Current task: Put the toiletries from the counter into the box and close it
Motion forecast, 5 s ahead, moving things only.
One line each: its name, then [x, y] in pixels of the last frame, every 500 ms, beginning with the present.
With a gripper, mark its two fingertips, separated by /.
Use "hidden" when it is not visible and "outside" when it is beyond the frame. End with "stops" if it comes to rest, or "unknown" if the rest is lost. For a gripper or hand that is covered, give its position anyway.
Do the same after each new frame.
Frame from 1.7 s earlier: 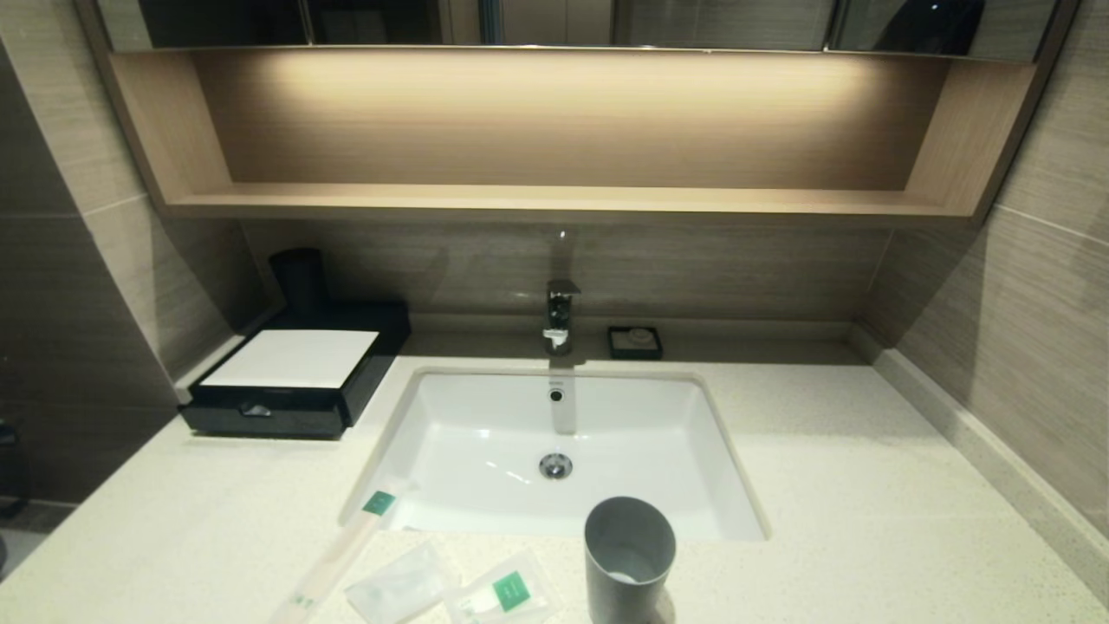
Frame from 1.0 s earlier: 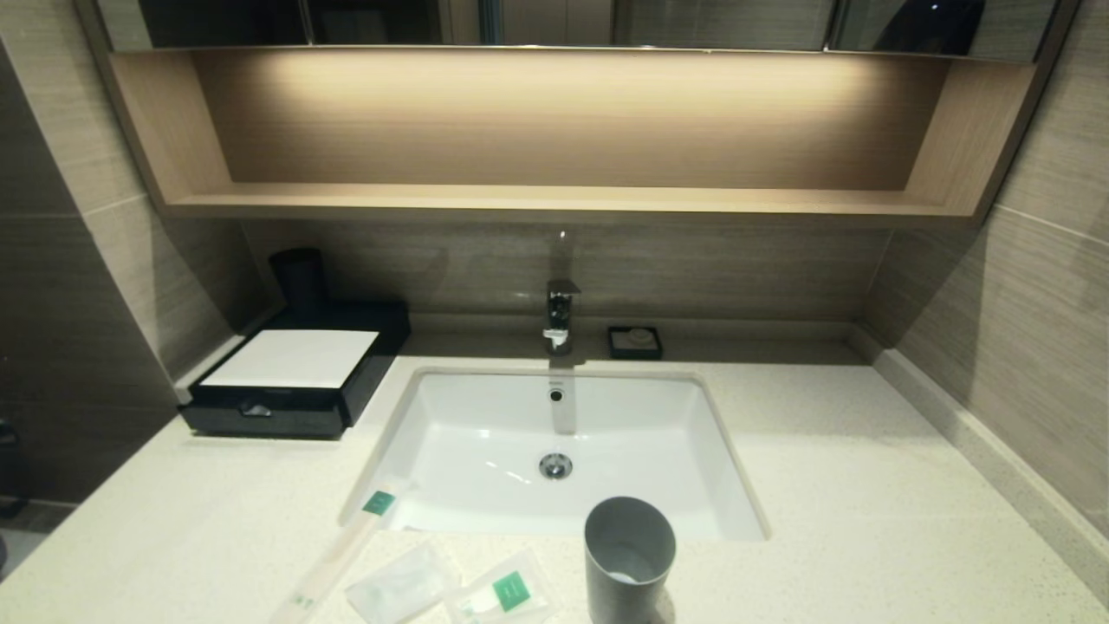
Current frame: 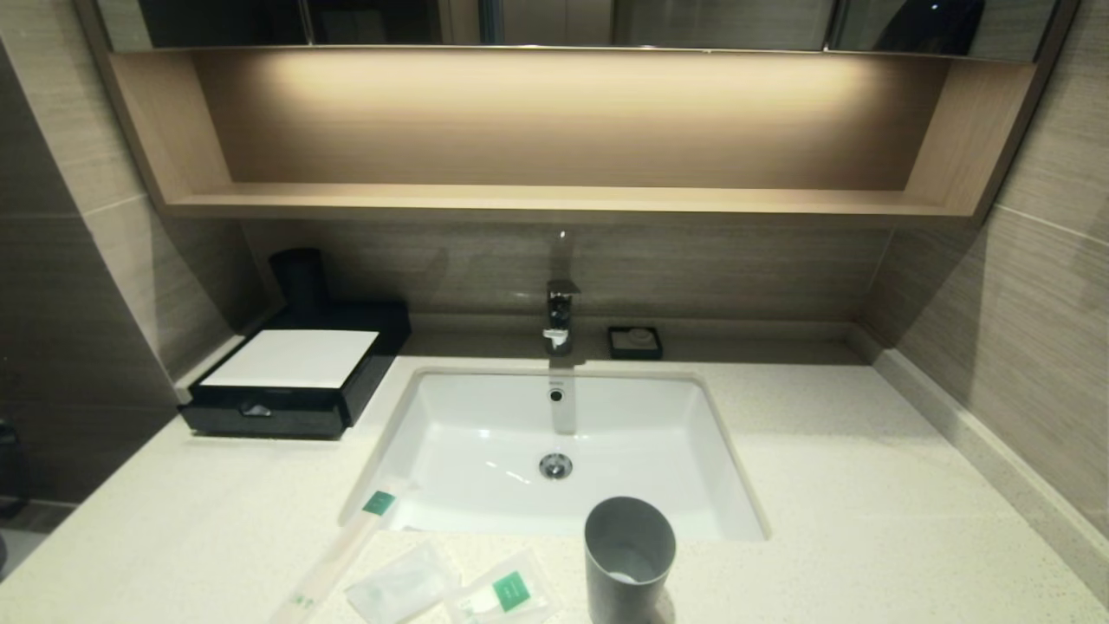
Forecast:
robot's left gripper: outside outside outside outside outside [46, 502]/[50, 502] [109, 472]/[112, 471] [140, 439]/[143, 439] [163, 450]/[166, 450] [195, 440]/[198, 439] [204, 438]/[207, 438]

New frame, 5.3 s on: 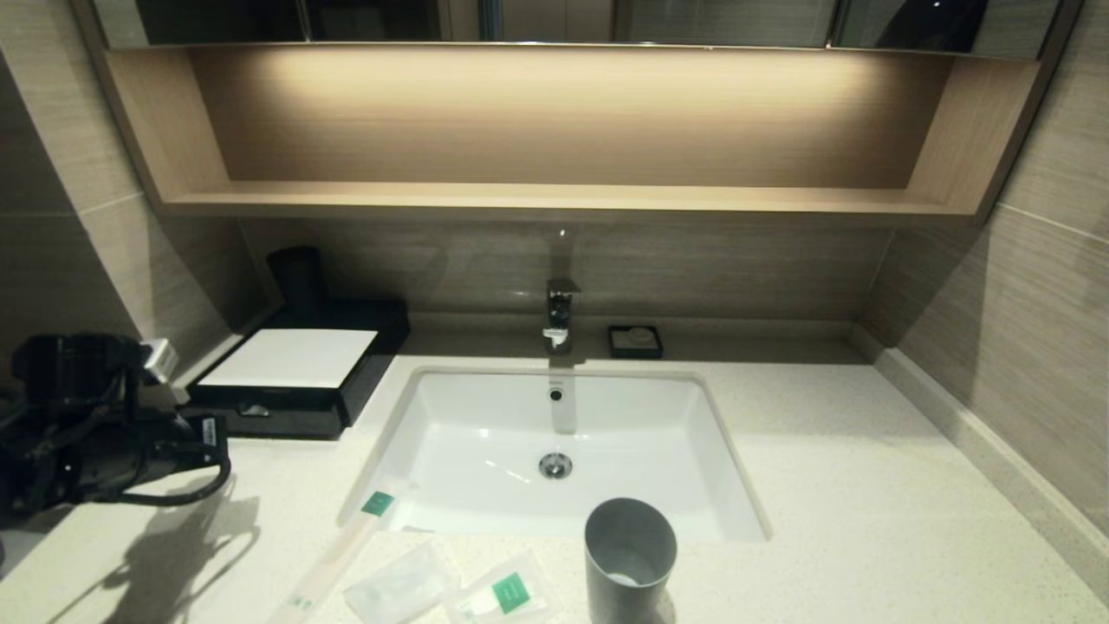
robot's left gripper: [212, 443]/[214, 442] [222, 438]/[224, 438] [228, 431]/[230, 431] [230, 425]/[232, 424] [237, 422]/[239, 421] [241, 415]/[243, 414] [249, 413]/[251, 412] [252, 409]/[255, 409] stops

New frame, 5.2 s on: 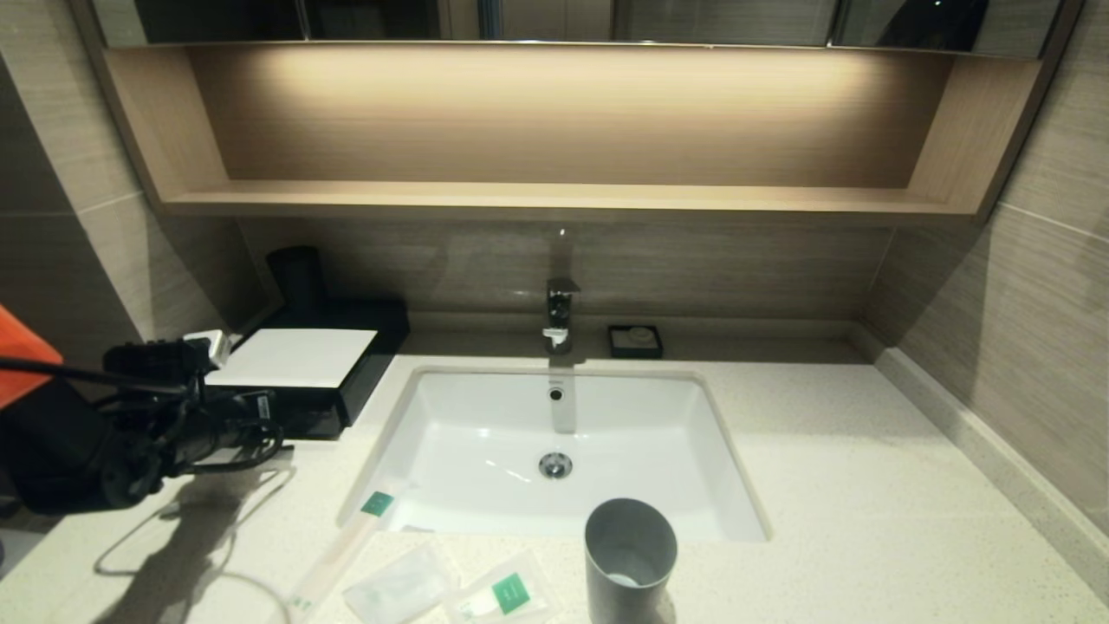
black box drawer: [282, 388] [282, 389] [269, 407] [266, 411] [263, 414] [259, 419] [253, 426] [248, 434] [239, 445] [235, 451] [232, 456]
robot's left gripper: [261, 408]/[263, 408] [260, 411]/[262, 411] [260, 428]/[262, 428] [258, 428]/[260, 428] [251, 435]/[254, 434] [241, 451]/[244, 451] [236, 461]/[239, 461] [228, 472]/[230, 471] [220, 489]/[223, 488] [209, 498]/[211, 498] [202, 502]/[204, 502]

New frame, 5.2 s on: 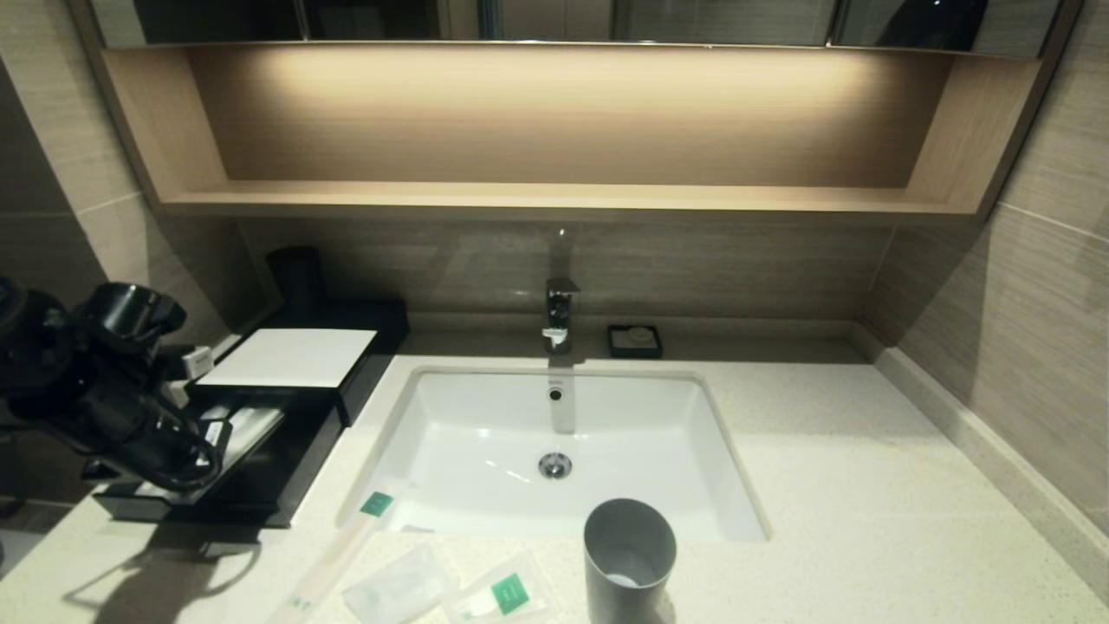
robot's left gripper: [202, 482]/[205, 482] [194, 429]/[197, 428] [236, 416]/[238, 416] [272, 425]/[274, 425] [282, 443]/[288, 444] [292, 457]/[348, 471] [315, 455]/[388, 478] [338, 463]/[411, 488] [346, 474]/[419, 499] [348, 480]/[422, 506] [357, 480]/[432, 500]

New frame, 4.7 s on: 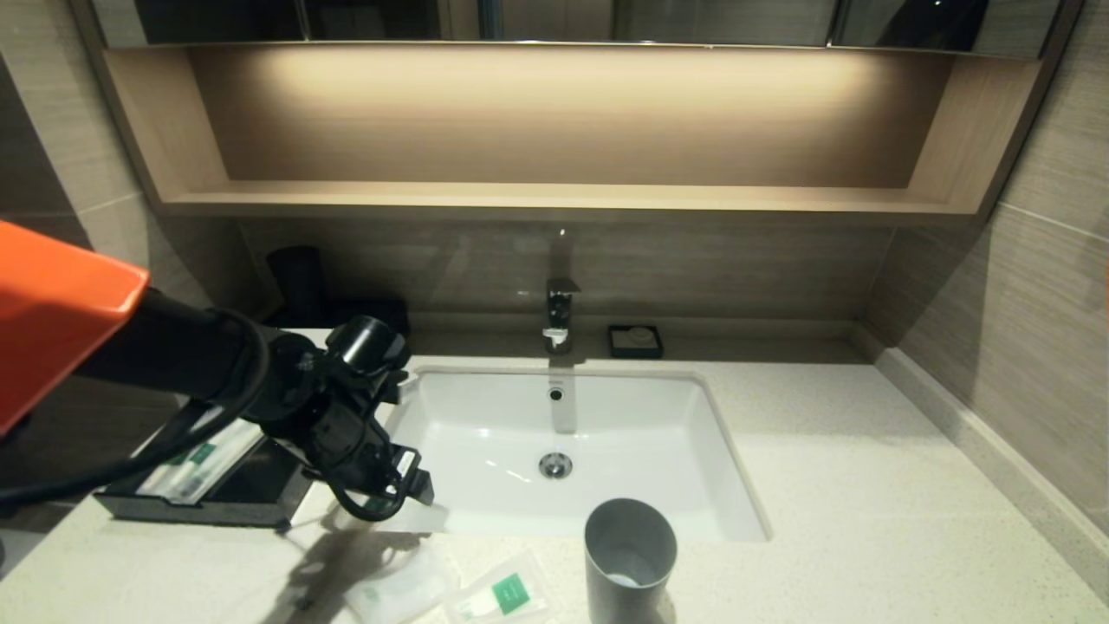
robot's left gripper: [352, 480]/[427, 503] [359, 477]/[435, 495] [359, 481]/[435, 499] [358, 486]/[434, 504] [357, 490]/[434, 506] [355, 494]/[432, 508] [353, 499]/[431, 512] [351, 501]/[429, 514] [363, 509]/[412, 517] [376, 515]/[394, 518] [372, 499]/[390, 502]

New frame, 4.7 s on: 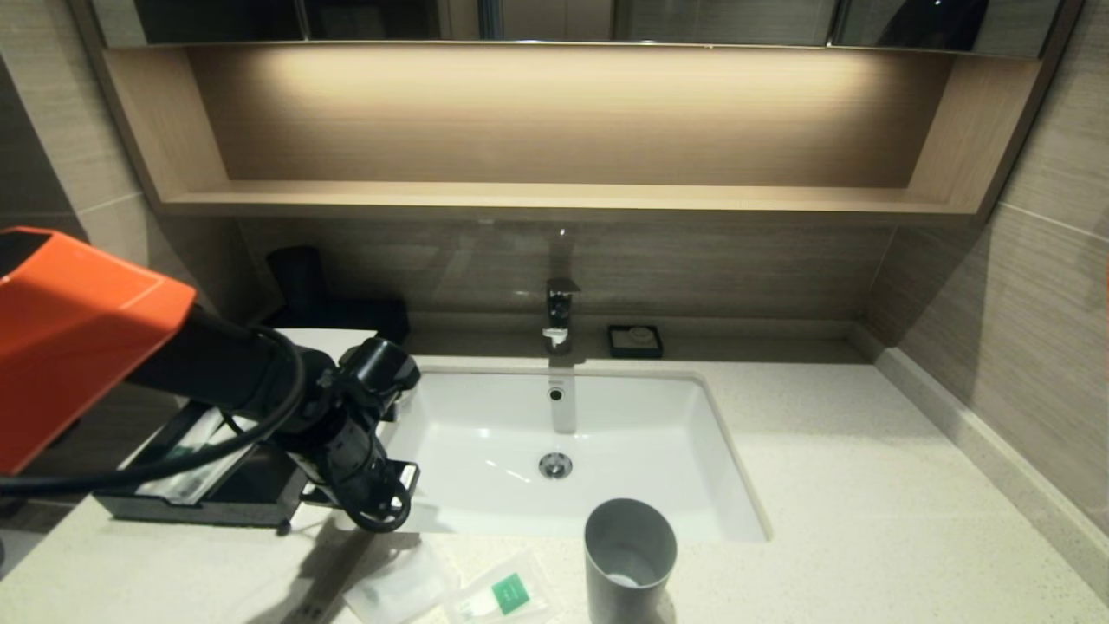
long toiletry packet with green label: [350, 551] [341, 532] [305, 480] [235, 441] [183, 421] [180, 414] [177, 417] [156, 430] [139, 440] [139, 446] [145, 452]
robot's left gripper: [373, 511]/[391, 513] [368, 484]/[387, 487] [332, 428]/[352, 430] [259, 386]/[281, 387] [193, 371]/[216, 370] [192, 368]/[214, 366] [202, 367]/[223, 366] [178, 386]/[199, 386] [165, 410]/[186, 412] [179, 410]/[199, 412] [180, 418]/[200, 419]

